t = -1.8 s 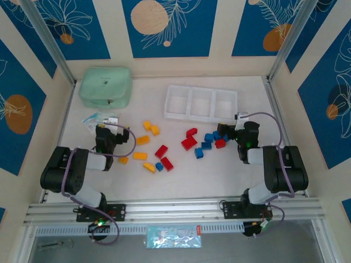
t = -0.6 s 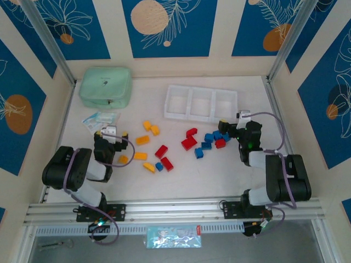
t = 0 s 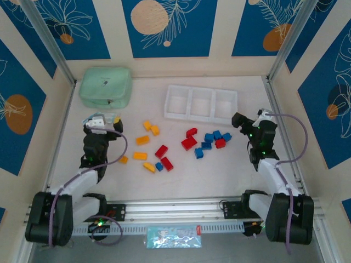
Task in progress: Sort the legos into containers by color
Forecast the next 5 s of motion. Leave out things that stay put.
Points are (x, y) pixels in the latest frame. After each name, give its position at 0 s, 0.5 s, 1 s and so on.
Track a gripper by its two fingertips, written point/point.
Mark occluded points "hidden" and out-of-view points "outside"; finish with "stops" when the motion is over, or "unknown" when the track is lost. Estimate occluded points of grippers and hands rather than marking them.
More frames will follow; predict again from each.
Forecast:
small yellow brick: (155, 130) (155, 130) (155, 130) hidden hidden hidden hidden hidden (173, 108) hidden hidden
robot's left gripper: (95, 120)/(115, 118) (104, 129)/(121, 123) (115, 145)/(132, 138) (121, 147)/(137, 141) (120, 148)/(136, 141) (120, 148)/(136, 141) (124, 144)/(140, 137) (132, 138)/(147, 132) (132, 136)/(148, 131) (127, 140)/(143, 134) (119, 146)/(136, 139)
robot's right gripper: (239, 114)/(255, 121) (210, 117)/(227, 122) (164, 133)/(180, 130) (155, 134)/(168, 130) (154, 134)/(163, 130) (156, 133)/(160, 131) (165, 114)/(170, 113) (174, 103)/(179, 102) (173, 102)/(182, 100) (155, 118)/(167, 114) (143, 128)/(156, 123)

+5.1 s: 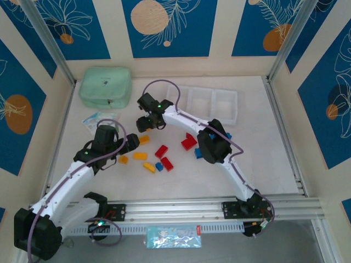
rounded yellow brick: (147, 125) (147, 125) (148, 125) hidden hidden hidden hidden hidden hidden (175, 99) (175, 99)
robot's left gripper: (119, 147)/(136, 140) (118, 148)/(135, 141) (119, 148)/(136, 141) (126, 143)/(142, 136) (135, 136)/(151, 130) (138, 134)/(154, 128) (138, 132)/(154, 127) (129, 140)/(145, 135) (119, 151)/(136, 143) (115, 156)/(132, 147) (113, 155)/(130, 147)
robot's right gripper: (143, 128)/(155, 123) (144, 126)/(152, 122) (147, 126)/(151, 123) (162, 108)/(166, 107) (174, 96)/(179, 95) (176, 94)/(183, 93) (169, 101)/(178, 98) (158, 118)/(170, 115) (143, 140)/(155, 134) (143, 147)/(155, 139) (143, 140)/(154, 132)

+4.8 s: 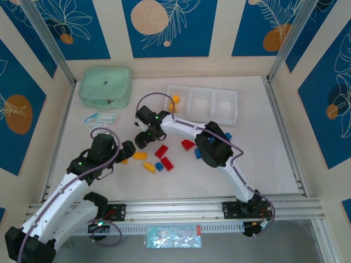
robot's left gripper: (114, 156)/(131, 147) (113, 155)/(130, 147) (113, 156)/(130, 147) (120, 152)/(137, 145) (130, 143)/(146, 137) (135, 138)/(150, 131) (135, 136)/(151, 130) (127, 141)/(144, 135) (116, 154)/(133, 146) (110, 160)/(127, 150) (103, 164)/(119, 153)
robot's right gripper: (142, 144)/(154, 136) (145, 138)/(152, 132) (146, 136)/(150, 133) (159, 117)/(164, 115) (172, 102)/(177, 101) (176, 98)/(183, 97) (171, 103)/(181, 100) (165, 122)/(176, 118) (150, 149)/(162, 141) (139, 157)/(148, 148) (137, 161)/(147, 150)

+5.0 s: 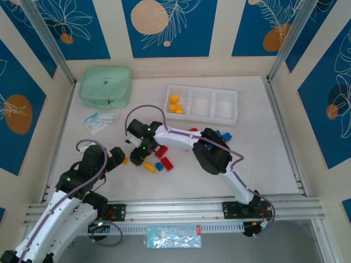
long yellow brick: (140, 156) hidden hidden hidden hidden hidden (180, 102) stops
robot's left gripper: (103, 164)/(119, 153) (102, 165)/(119, 153) (102, 164)/(118, 153) (102, 164)/(119, 153) (114, 154)/(132, 145) (126, 144)/(142, 137) (128, 140)/(144, 133) (123, 143)/(139, 136) (111, 154)/(128, 145) (105, 167)/(122, 157) (104, 171)/(121, 160)
robot's right gripper: (138, 161)/(147, 150) (141, 158)/(148, 149) (144, 155)/(148, 149) (146, 144)/(150, 141) (169, 111)/(173, 110) (175, 97)/(179, 96) (173, 99)/(182, 97) (164, 114)/(175, 110) (156, 144)/(167, 137) (149, 163)/(159, 153) (149, 171)/(156, 162)

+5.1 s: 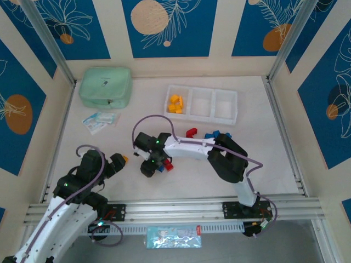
curved yellow brick: hidden hidden (154, 154) (169, 117) hidden hidden hidden hidden (179, 101) stops
robot's left gripper: (104, 171)/(121, 160) (104, 171)/(121, 160) (106, 168)/(123, 157) (116, 156)/(132, 147) (124, 147)/(141, 139) (125, 144)/(141, 137) (118, 150)/(136, 142) (112, 161)/(129, 153) (115, 164)/(128, 158) (121, 161)/(131, 156) (125, 155)/(130, 153)
robot's right gripper: (149, 172)/(156, 163) (149, 168)/(152, 164) (152, 153)/(155, 151) (169, 115)/(172, 114) (175, 102)/(178, 101) (173, 100)/(181, 98) (169, 114)/(181, 111) (162, 147)/(177, 142) (157, 152)/(172, 147) (160, 150)/(174, 146) (163, 146)/(177, 143)

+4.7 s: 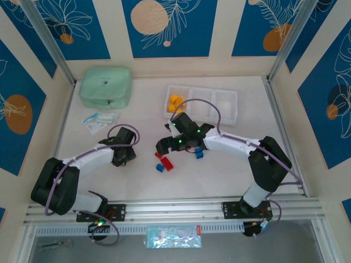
long red brick: (161, 152) (161, 152) (161, 152) (161, 152) (161, 152) (161, 152) (161, 152) (161, 152) (161, 152) (169, 141) (182, 123)
robot's left gripper: (123, 159)/(131, 155) (129, 145)/(134, 143) (160, 114)/(164, 113) (174, 98)/(180, 98) (168, 103)/(178, 103) (144, 127)/(160, 126) (124, 145)/(143, 141) (118, 151)/(137, 146) (115, 155)/(134, 149) (115, 155)/(134, 149) (125, 148)/(143, 143)
robot's right gripper: (160, 150)/(175, 145) (171, 137)/(186, 136) (193, 122)/(209, 126) (201, 119)/(216, 124) (191, 126)/(208, 127) (173, 145)/(189, 142) (163, 155)/(178, 152) (155, 152)/(169, 150) (155, 150)/(163, 148) (157, 149)/(162, 147) (175, 116)/(180, 116)

